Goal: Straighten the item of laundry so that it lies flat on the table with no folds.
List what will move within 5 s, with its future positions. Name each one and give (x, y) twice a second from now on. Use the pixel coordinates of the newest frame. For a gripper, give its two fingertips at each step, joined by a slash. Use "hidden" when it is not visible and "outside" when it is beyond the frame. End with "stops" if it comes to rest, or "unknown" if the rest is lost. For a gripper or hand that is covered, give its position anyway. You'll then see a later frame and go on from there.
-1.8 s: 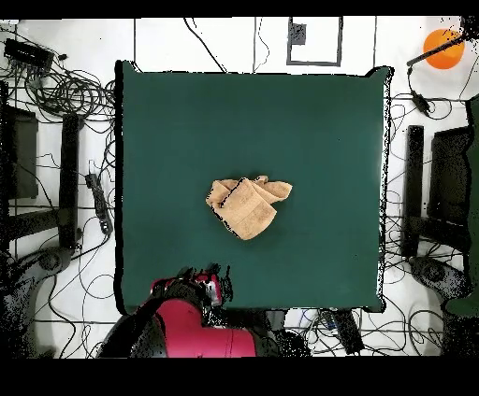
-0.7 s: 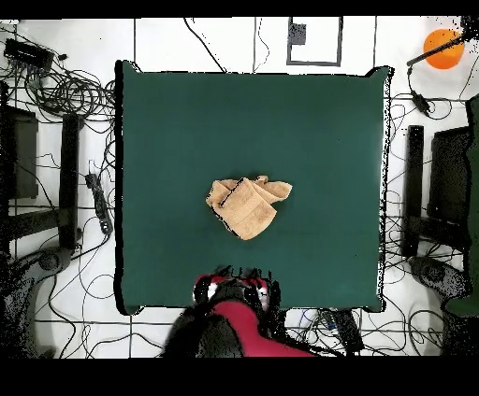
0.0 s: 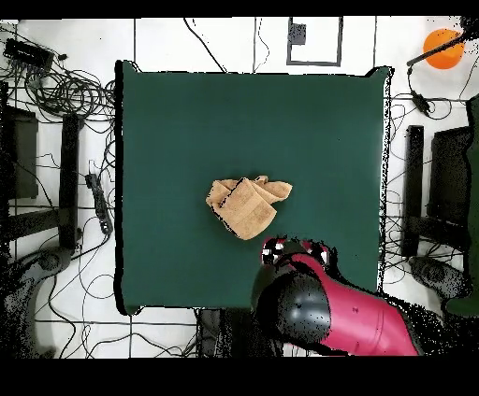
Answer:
gripper: (290, 236)/(308, 240) (281, 237)/(298, 238) (270, 261)/(285, 261) (257, 275)/(272, 274) (252, 287)/(267, 286) (253, 281)/(268, 280) (256, 275)/(271, 274) (262, 273)/(277, 272) (271, 260)/(287, 258) (275, 248)/(291, 247) (276, 246)/(292, 245)

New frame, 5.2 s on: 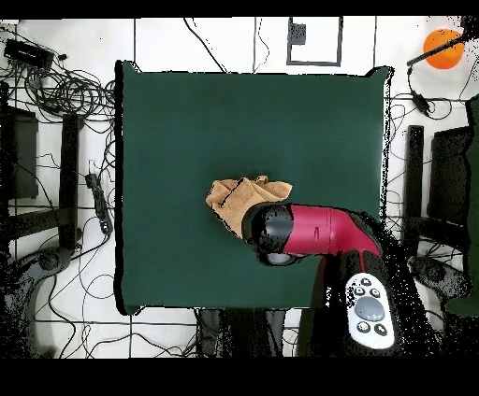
gripper: (275, 246)/(291, 245) (269, 253)/(285, 251) (274, 236)/(291, 235) (279, 223)/(295, 222) (281, 209)/(297, 207) (296, 139)/(314, 137) (297, 115)/(316, 114) (313, 177)/(331, 179) (296, 233)/(313, 235) (270, 190)/(283, 194) (244, 185)/(253, 188)

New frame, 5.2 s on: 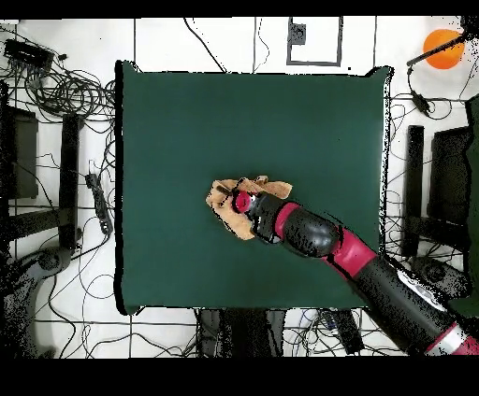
gripper: (224, 187)/(234, 188) (222, 226)/(234, 219) (264, 218)/(276, 208) (285, 189)/(302, 186) (284, 166)/(300, 168) (234, 213)/(250, 211) (239, 218)/(255, 215) (256, 213)/(272, 212) (259, 212)/(275, 210) stops

